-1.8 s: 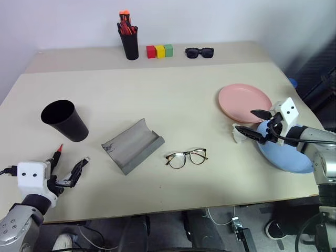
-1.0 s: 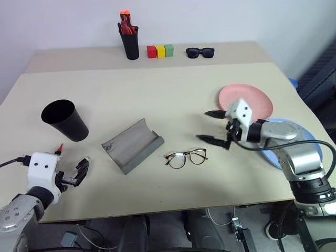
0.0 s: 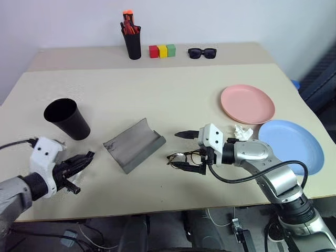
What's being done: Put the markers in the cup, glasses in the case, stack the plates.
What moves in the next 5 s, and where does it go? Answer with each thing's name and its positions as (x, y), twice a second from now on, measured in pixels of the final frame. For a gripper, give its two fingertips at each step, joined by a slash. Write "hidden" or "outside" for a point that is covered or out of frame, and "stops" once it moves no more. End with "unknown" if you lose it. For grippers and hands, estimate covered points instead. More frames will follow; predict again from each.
red and black marker: (51, 166) (51, 166) (51, 166) (51, 166) (51, 166) (46, 164) (32, 125) (31, 79) (52, 93) (61, 105) (68, 114)
left gripper: (90, 153)/(94, 154) (73, 124)/(80, 125) (55, 96)/(66, 96) (28, 94)/(37, 94) (19, 134)/(30, 133) (40, 154)/(56, 153) (28, 109)/(33, 109) (25, 62)/(31, 62) (50, 83)/(60, 85) (95, 117)/(108, 128) (132, 148)/(144, 163)
right gripper: (174, 134)/(169, 163) (165, 122)/(157, 149) (156, 111)/(144, 136) (151, 104)/(137, 129) (150, 107)/(138, 132) (150, 109)/(138, 135) (150, 111)/(138, 137) (149, 111)/(137, 137) (154, 112)/(142, 138) (174, 121)/(166, 146) (190, 128)/(183, 153)

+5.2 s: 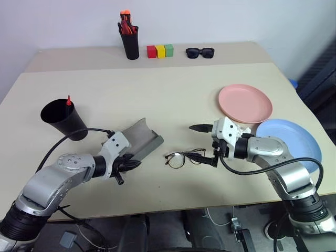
grey glasses case: (133, 146) (153, 132) (155, 130) (155, 130) (155, 130) (155, 130) (155, 130) (155, 131) (155, 131) (156, 137) (160, 152)
clear-lens eyeglasses: (187, 158) (187, 158) (187, 158) (187, 156) (187, 154) (177, 135) (150, 128) (159, 137) (159, 137) (160, 143) (161, 151)
left gripper: (134, 155)/(141, 162) (147, 143)/(150, 148) (148, 127)/(151, 139) (136, 138)/(141, 149) (132, 149)/(138, 159) (124, 150)/(131, 159) (115, 148)/(123, 155) (121, 140)/(123, 141) (145, 93)/(148, 94) (151, 116)/(152, 118) (162, 137)/(163, 139)
right gripper: (188, 127)/(182, 153) (187, 128)/(180, 153) (194, 127)/(188, 153) (192, 136)/(188, 152) (187, 146)/(186, 150) (178, 129)/(178, 131) (149, 122)/(149, 124) (154, 120)/(155, 139) (176, 119)/(175, 139) (202, 130)/(197, 150) (209, 120)/(201, 136)

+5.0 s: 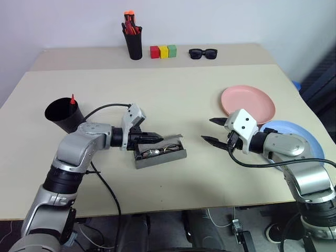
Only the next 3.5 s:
red and black marker: (70, 113) (70, 113) (70, 113) (70, 113) (78, 111) (75, 112) stops
pink plate: (246, 103) (246, 103) (246, 103) (248, 99) (297, 120) (294, 148) stops
crumpled white tissue: hidden hidden (242, 133) (242, 133) (247, 135) (244, 134) (255, 129) (273, 125)
left gripper: (162, 137)/(163, 139) (155, 155)/(157, 157) (150, 121)/(151, 123) (150, 128)/(151, 129) (173, 136)/(174, 138) (178, 140)/(180, 142) (165, 139)/(167, 141) (158, 139)/(159, 141)
right gripper: (209, 120)/(201, 136) (218, 112)/(209, 126) (233, 112)/(225, 119) (230, 109)/(227, 113) (273, 132)/(269, 136) (259, 125)/(242, 142) (258, 124)/(251, 130) (271, 122)/(268, 124)

